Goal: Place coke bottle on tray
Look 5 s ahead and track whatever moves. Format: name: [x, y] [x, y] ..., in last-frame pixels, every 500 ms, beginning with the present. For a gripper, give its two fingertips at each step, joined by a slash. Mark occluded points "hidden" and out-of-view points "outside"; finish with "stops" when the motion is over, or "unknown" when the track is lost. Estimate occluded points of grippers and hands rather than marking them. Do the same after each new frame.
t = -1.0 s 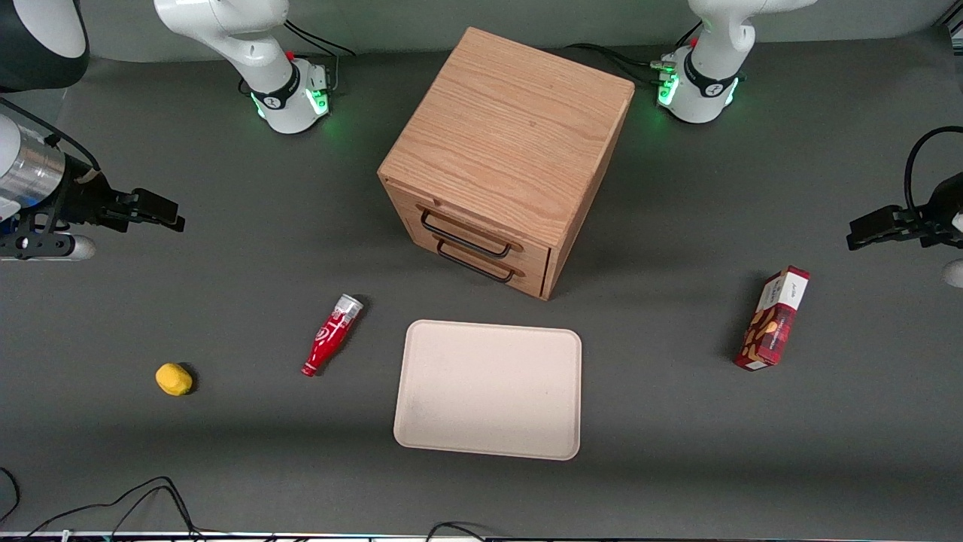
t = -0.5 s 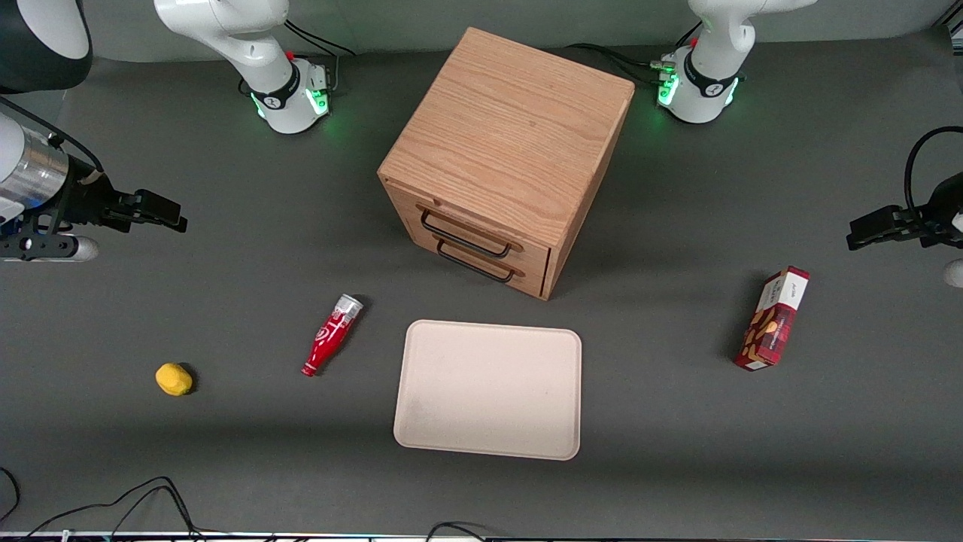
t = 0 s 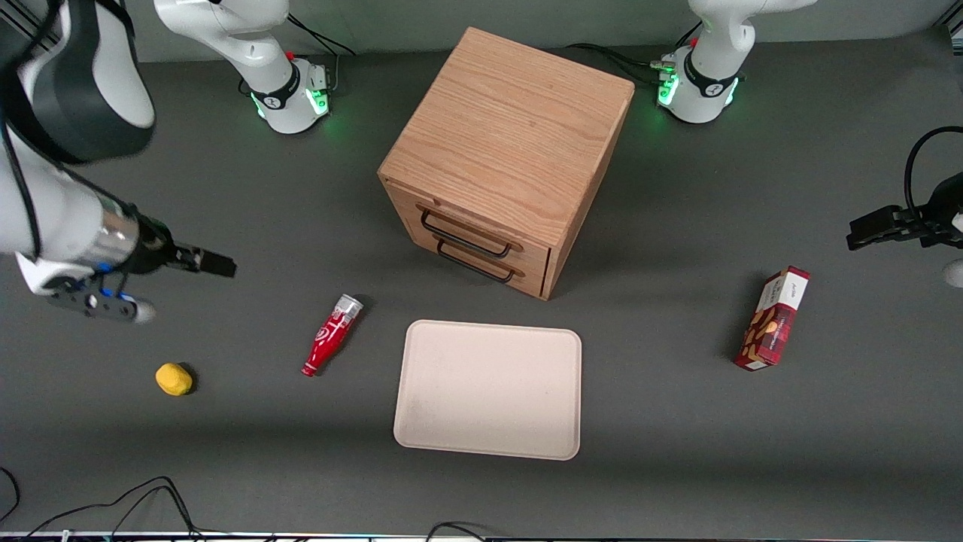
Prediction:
red coke bottle: [333, 334] [333, 334] [333, 334] [333, 334] [333, 334] [333, 334] [332, 334] [327, 334] [265, 298] [273, 304] [281, 309]
gripper: [185, 261]/[233, 272] [268, 301]/[306, 327] [299, 307]/[332, 331] [311, 314]/[340, 337] [325, 315]/[354, 337] [327, 317]/[352, 336] [332, 321]/[349, 334] [326, 320]/[343, 333] [260, 277]/[284, 291] [197, 234]/[226, 247] [249, 275]/[277, 286]

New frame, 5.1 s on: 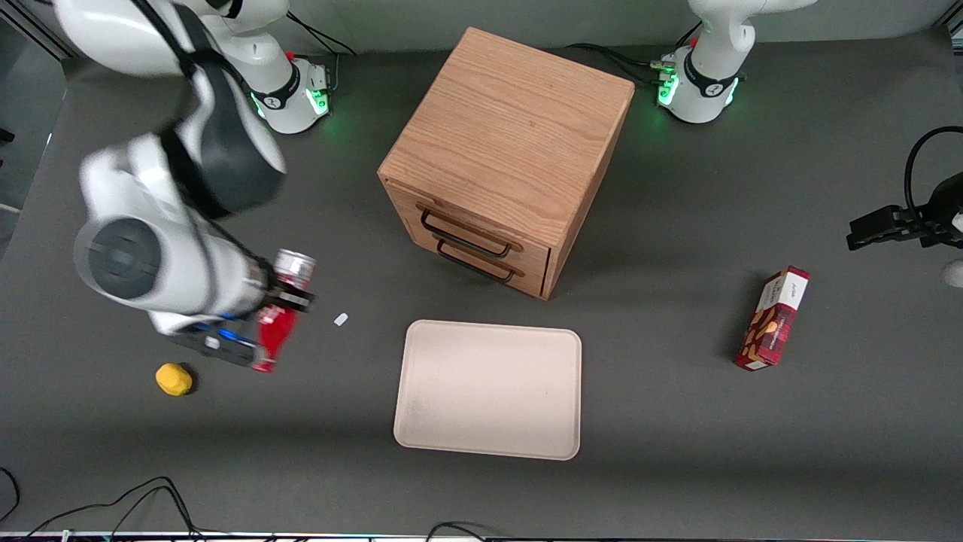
red coke bottle: [283, 310] [376, 357] [414, 378] [417, 382] [420, 382] stops
gripper: [276, 289]/[305, 299] [389, 356]/[414, 360] [404, 363]/[428, 365] [406, 368]/[430, 369] [404, 370]/[431, 372] [397, 370]/[437, 374] [397, 370]/[437, 374] [396, 371]/[437, 374] [365, 368]/[408, 374] [268, 333]/[318, 340] [170, 271]/[223, 274]

